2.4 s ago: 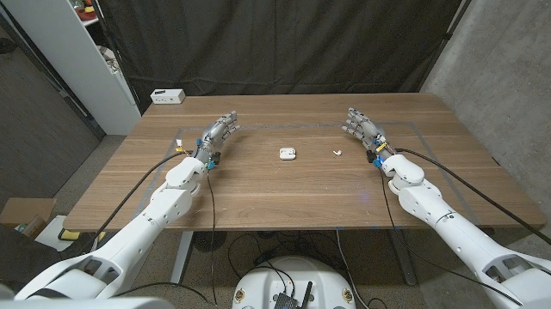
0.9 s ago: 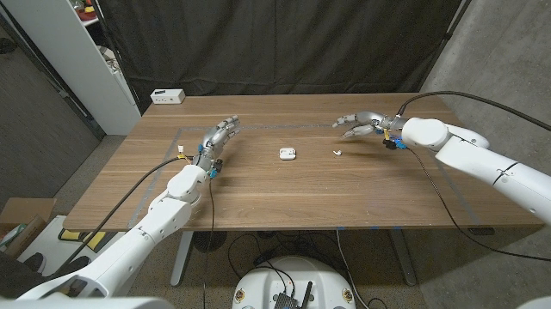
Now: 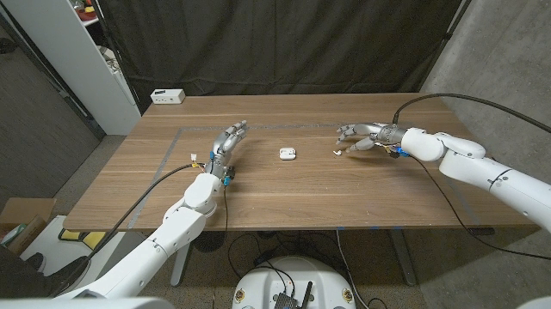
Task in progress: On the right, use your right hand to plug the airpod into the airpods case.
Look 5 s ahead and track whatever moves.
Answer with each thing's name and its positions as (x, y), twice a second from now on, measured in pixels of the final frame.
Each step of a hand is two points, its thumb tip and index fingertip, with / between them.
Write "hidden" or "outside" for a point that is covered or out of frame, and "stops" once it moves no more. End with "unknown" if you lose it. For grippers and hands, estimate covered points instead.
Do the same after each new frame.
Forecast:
white airpod earbud: (337, 153) (337, 153) (337, 153) (339, 153) (339, 154) (339, 154) (337, 153) (330, 154) (323, 155) (314, 156) (303, 156)
right robot hand: (346, 151)/(337, 143) (343, 154)/(335, 151) (343, 153)/(336, 151) (344, 154)/(336, 152) (344, 154)/(337, 153) (343, 155)/(337, 153) (341, 154)/(334, 153) (334, 155)/(328, 153) (326, 157)/(320, 153) (316, 159)/(312, 154) (304, 159)/(302, 154)

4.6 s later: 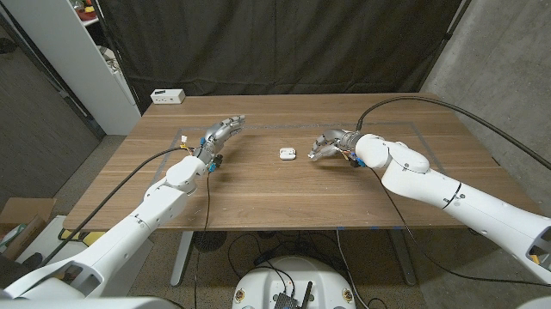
white airpod earbud: (312, 156) (300, 156) (294, 155) (288, 154) (285, 153) stops
right robot hand: (313, 159)/(310, 154) (302, 159)/(300, 154) (294, 158)/(293, 153) (289, 158)/(288, 152) (286, 155)/(285, 151) (284, 154)/(284, 150) stops

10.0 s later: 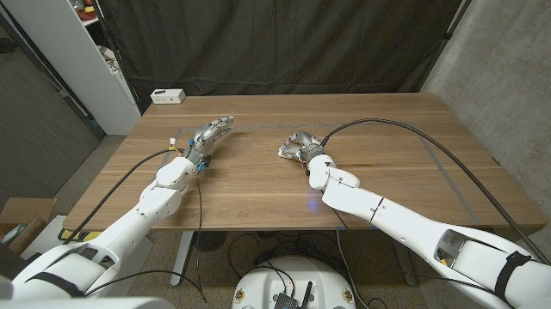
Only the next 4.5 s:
right robot hand: (282, 153)/(283, 148) (282, 152)/(281, 147) (281, 152)/(281, 146) (281, 153)/(281, 146) (281, 153)/(281, 147) (281, 154)/(281, 149) (282, 154)/(281, 150) (285, 150)/(280, 146) (294, 139)/(285, 134) (304, 135)/(296, 125)

